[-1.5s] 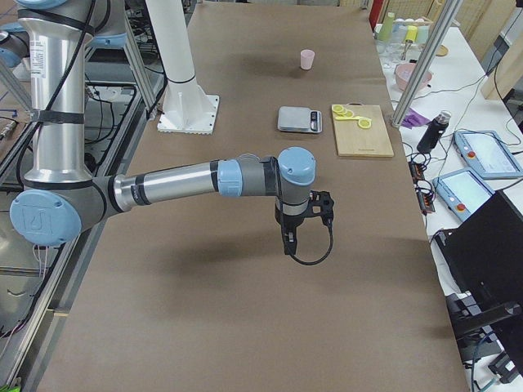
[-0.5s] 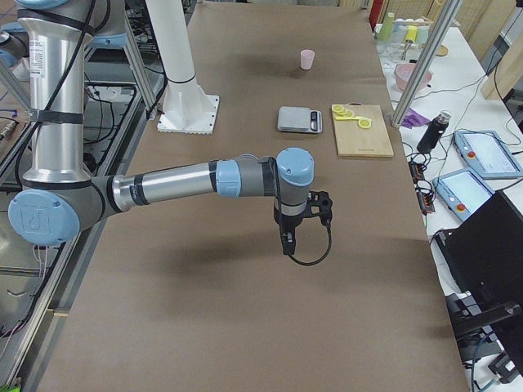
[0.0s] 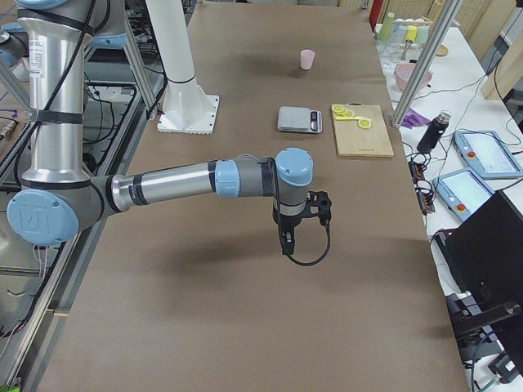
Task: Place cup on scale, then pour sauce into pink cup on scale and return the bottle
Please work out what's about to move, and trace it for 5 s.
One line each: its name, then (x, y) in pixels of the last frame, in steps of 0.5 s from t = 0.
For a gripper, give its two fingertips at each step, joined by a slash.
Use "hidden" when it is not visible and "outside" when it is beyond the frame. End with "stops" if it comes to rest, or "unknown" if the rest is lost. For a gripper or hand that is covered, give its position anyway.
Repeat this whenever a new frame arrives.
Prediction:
pink plastic cup: (307, 60) (307, 60) (307, 60) (307, 60) (307, 60) (307, 60) (307, 60) (307, 60) (307, 60) (306, 62) (306, 71)
robot's left gripper: outside outside/(301, 4) outside/(309, 4) outside/(316, 1) outside (321, 10)/(315, 15) (311, 33)/(308, 38) (310, 46)/(309, 51) (310, 52)/(309, 54) (310, 52)/(310, 52) (312, 57)/(312, 57)
robot's right gripper: (284, 224)/(286, 251) (285, 222)/(287, 249) (287, 218)/(290, 245) (293, 212)/(298, 238) stops

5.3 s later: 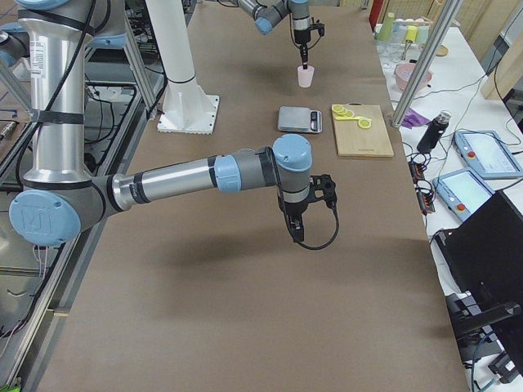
pink plastic cup: (306, 76) (299, 93) (298, 104) (297, 106) stops
robot's left gripper: (308, 68)/(308, 68) (301, 84)/(301, 84) (301, 95)/(301, 95) (299, 98)/(300, 99) (299, 99)/(299, 99) (301, 88)/(301, 96) (311, 51)/(307, 60) (320, 15)/(314, 25) outside/(316, 10) stops
robot's right gripper: (291, 212)/(297, 239) (291, 212)/(297, 239) (291, 212)/(297, 239) (291, 213)/(296, 239) (291, 213)/(296, 240) (291, 213)/(297, 239) (295, 203)/(304, 228) (293, 187)/(308, 208) (284, 177)/(302, 195) (287, 182)/(306, 195) (295, 182)/(314, 194)

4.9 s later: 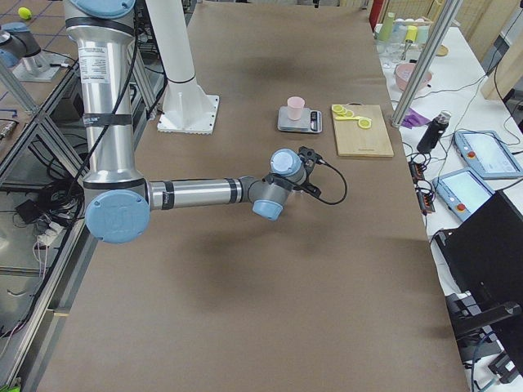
robot's right gripper: (295, 182)/(314, 194) (292, 180)/(310, 191) (292, 177)/(310, 188) (291, 176)/(309, 187) (290, 176)/(308, 187) (288, 175)/(306, 186) (288, 174)/(306, 184) (289, 173)/(307, 183) (292, 174)/(307, 183) (296, 174)/(308, 181) (299, 175)/(311, 182)

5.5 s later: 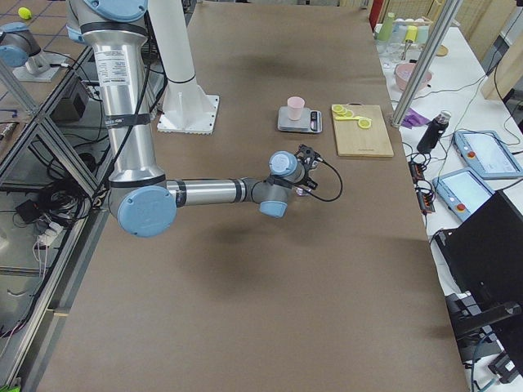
clear glass sauce bottle: (303, 182) (307, 175) (310, 168) (311, 160) (303, 151) (296, 142) (290, 136) (286, 131) (287, 124) (289, 117) (290, 111)
robot's left gripper: outside/(306, 5) outside outside outside outside outside outside stops
robot's right gripper: (300, 178)/(313, 186) (309, 172)/(320, 181) (316, 167)/(327, 176) (308, 156)/(319, 163) (299, 151)/(310, 155) (292, 143)/(304, 145) (287, 139)/(299, 138) (281, 136)/(294, 135) (282, 128)/(295, 126) (284, 123)/(297, 121) (285, 116)/(299, 114)

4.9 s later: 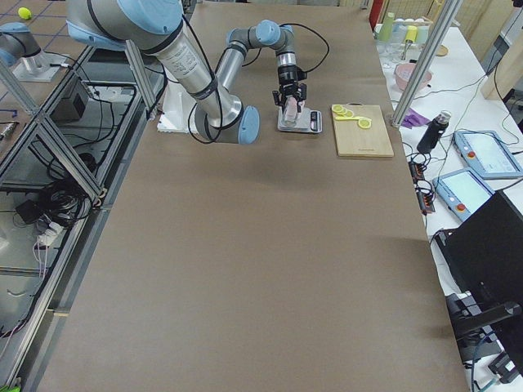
clear glass sauce bottle: (290, 111) (289, 110) (288, 108) (288, 108) (287, 107) (287, 107) (288, 109) (291, 112) (293, 116) (297, 118) (303, 120)
robot's right gripper: (285, 117)/(299, 114) (284, 115)/(298, 112) (283, 115)/(297, 112) (283, 115)/(296, 112) (282, 114)/(296, 110) (282, 113)/(296, 109) (282, 113)/(296, 109) (285, 113)/(299, 110) (287, 120)/(300, 118) (291, 125)/(304, 124) (299, 121)/(312, 122)

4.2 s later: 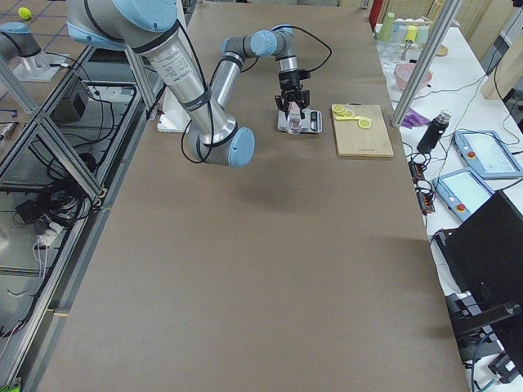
clear glass sauce bottle: (294, 118) (300, 119) (305, 121) (308, 125) (305, 136) (303, 147) (302, 160) (300, 172) stops
robot's right gripper: (289, 123)/(302, 121) (294, 123)/(307, 123) (303, 120)/(316, 122) (303, 122)/(317, 125) (299, 132)/(313, 136) (300, 146)/(313, 151) (300, 157)/(313, 164) (299, 167)/(311, 175) (297, 169)/(309, 176) stops

